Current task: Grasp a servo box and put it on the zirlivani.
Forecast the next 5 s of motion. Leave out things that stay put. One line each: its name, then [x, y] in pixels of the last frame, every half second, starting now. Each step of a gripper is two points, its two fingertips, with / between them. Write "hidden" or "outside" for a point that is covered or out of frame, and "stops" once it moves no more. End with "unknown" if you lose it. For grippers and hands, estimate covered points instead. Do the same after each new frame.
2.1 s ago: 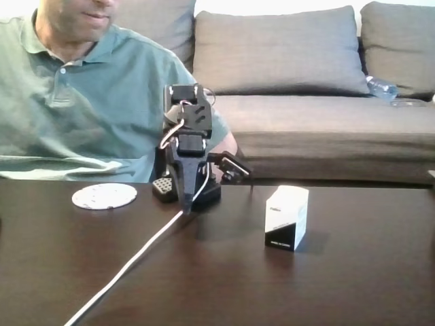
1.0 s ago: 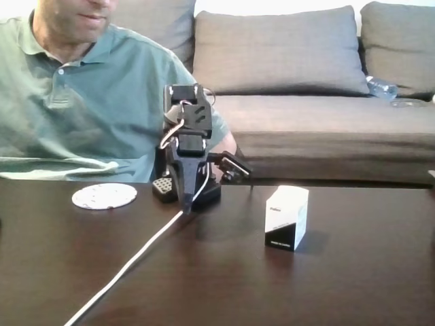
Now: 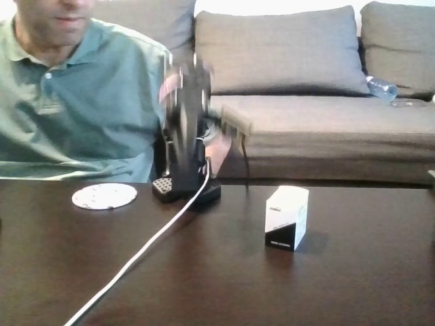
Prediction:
white and black servo box: [286, 218] [286, 218] [286, 218] [286, 218] [286, 218] [286, 218] [286, 218] [283, 218] [277, 217] [284, 192] [273, 160]
gripper: [185, 162]/[190, 148] [230, 127]/[263, 115] [250, 165]/[295, 179] [270, 176]/[316, 194] [276, 177]/[325, 192] [260, 174]/[307, 189] [254, 182]/[301, 198] [252, 188]/[300, 202] [251, 210]/[298, 225] [258, 213]/[280, 220] [287, 164]/[311, 166]

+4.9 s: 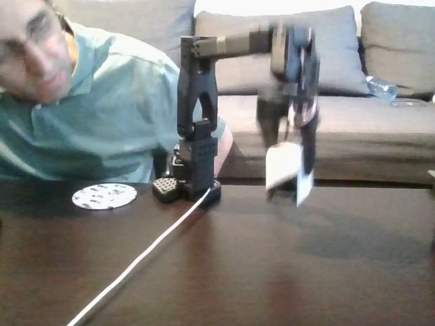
white and black servo box: [290, 173] [205, 111] [146, 99] [125, 110] [113, 128] [107, 151] [100, 174] [97, 148] [88, 151] [98, 168] [100, 175]
gripper: [277, 178]/[300, 183] [224, 115]/[235, 107] [146, 121]/[144, 112] [131, 154]/[127, 148] [111, 138]/[98, 130] [109, 160]/[95, 156] [110, 186]/[96, 183] [105, 151]/[91, 144] [97, 154]/[79, 151] [108, 172]/[90, 172] [113, 178]/[87, 179]

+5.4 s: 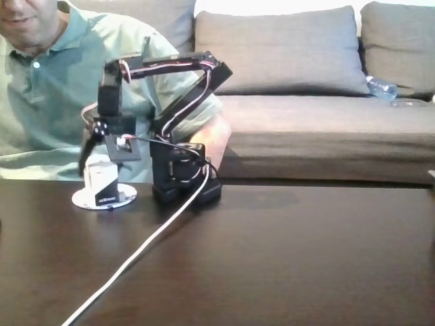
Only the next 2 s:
gripper: [114, 177]/[83, 179] [110, 159]/[77, 161] [103, 133]/[74, 124] [192, 185]/[192, 185] [195, 164]/[195, 164]

